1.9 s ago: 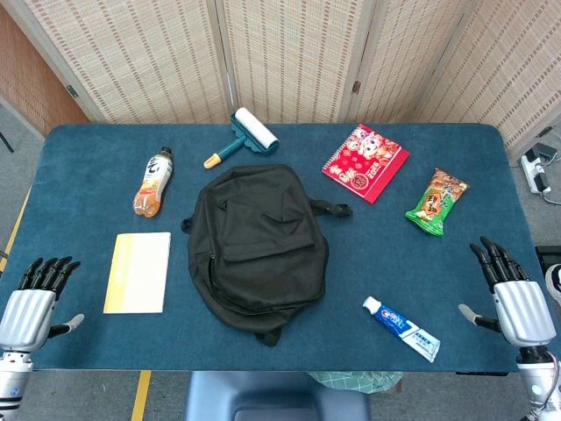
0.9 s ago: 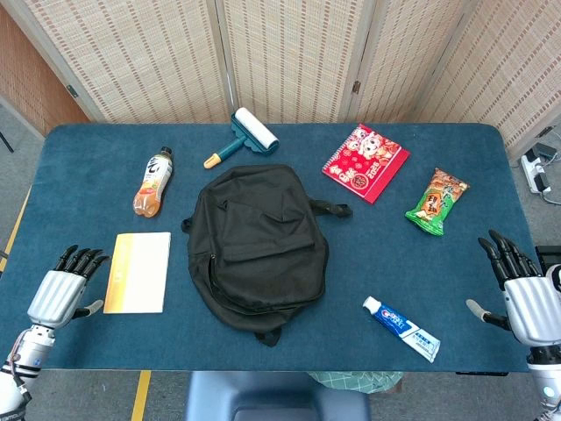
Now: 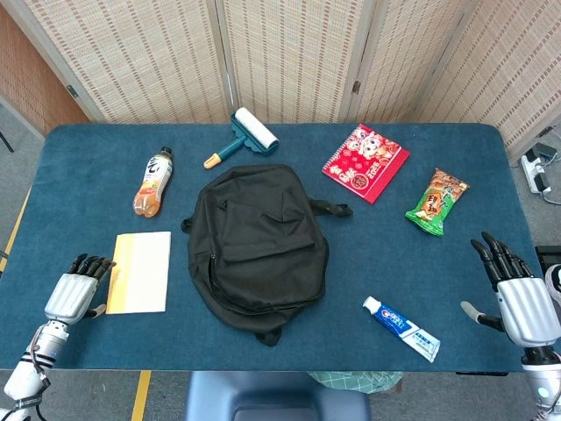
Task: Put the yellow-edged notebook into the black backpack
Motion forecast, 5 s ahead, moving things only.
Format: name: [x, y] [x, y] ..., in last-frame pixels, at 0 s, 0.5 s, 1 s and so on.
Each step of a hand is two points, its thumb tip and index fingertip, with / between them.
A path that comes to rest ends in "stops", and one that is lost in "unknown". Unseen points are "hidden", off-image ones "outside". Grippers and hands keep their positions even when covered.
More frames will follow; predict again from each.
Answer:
yellow-edged white notebook: [139, 272] [154, 270] [154, 270] [154, 270] [155, 269] [157, 266] [163, 260] [162, 258] [162, 254] stops
left robot hand: [105, 307]/[115, 263] [135, 310]/[146, 267] [124, 304]/[138, 273] [127, 307]/[141, 276] [133, 306]/[149, 277] [138, 303]/[154, 273] [146, 298]/[160, 267] [151, 295]/[165, 265] [155, 291]/[165, 265] [155, 286]/[159, 269] [152, 286]/[153, 275]
right robot hand: [462, 303]/[472, 240] [463, 305]/[473, 243] [464, 307]/[474, 245] [464, 309]/[477, 246] [464, 309]/[478, 247] [465, 311]/[479, 248] [467, 311]/[481, 249] [468, 311]/[482, 249] [468, 311]/[483, 249] [467, 312]/[480, 250] [459, 313]/[469, 251]

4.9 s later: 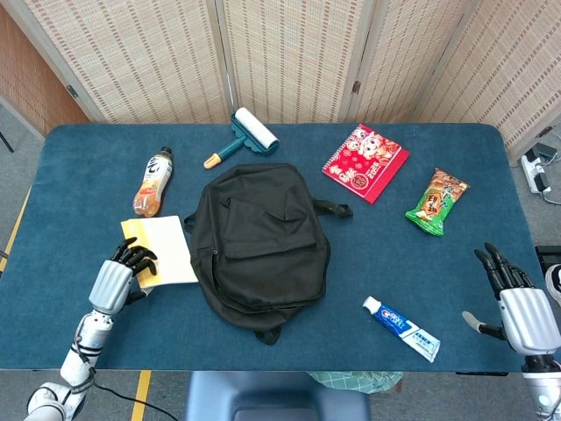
yellow-edged white notebook: [160, 252] [156, 261] [156, 272] [158, 270] [162, 275] [158, 271] [159, 274] [167, 279] [180, 290] [194, 304] [218, 306]
black backpack: [260, 246] [260, 246] [260, 246] [260, 246] [260, 246] [259, 246] [260, 247] [259, 248] [256, 248] [252, 249] [239, 250]
left robot hand: [153, 286]/[155, 274] [147, 289]/[146, 280] [144, 296]/[143, 288] [140, 298]/[139, 290] [143, 300]/[140, 292] [141, 300]/[139, 292] [141, 302]/[139, 294] [146, 308]/[144, 300] [158, 322]/[159, 313] [170, 336]/[172, 328] [193, 336]/[195, 328]
right robot hand: [464, 313]/[476, 251] [440, 315]/[443, 253] [373, 319]/[356, 267] [314, 308]/[294, 268] [292, 309]/[272, 275] [283, 296]/[271, 271] [284, 287]/[273, 267] [271, 265]/[264, 249] [252, 235]/[249, 222] [236, 221]/[233, 206] [216, 217]/[214, 201]

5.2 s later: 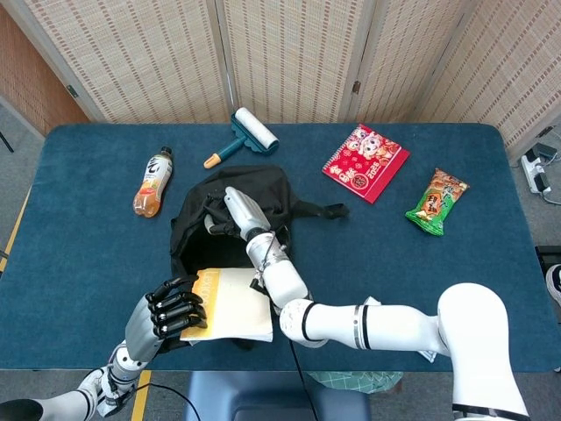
yellow-edged white notebook: [228, 304] [230, 289] [223, 274] [220, 262] [216, 251] [216, 248] [215, 251] [215, 252] [215, 256] [217, 259] hidden
left robot hand: [204, 334]/[206, 325] [215, 313]/[217, 304] [223, 304]/[226, 292] [228, 290]/[233, 277] [226, 277]/[232, 262] [219, 292]/[234, 255] [208, 304]/[218, 264] [173, 300]/[172, 262] [150, 295]/[148, 259] [138, 287]/[134, 250] [124, 281]/[118, 241]
right robot hand: [208, 217]/[206, 201] [205, 221]/[203, 206] [204, 226]/[201, 210] [206, 228]/[203, 213] [209, 231]/[207, 216] [216, 228]/[213, 213] [218, 228]/[216, 213] [222, 240]/[220, 223] [234, 262]/[227, 239] [243, 290]/[232, 238] [293, 278]/[283, 216]

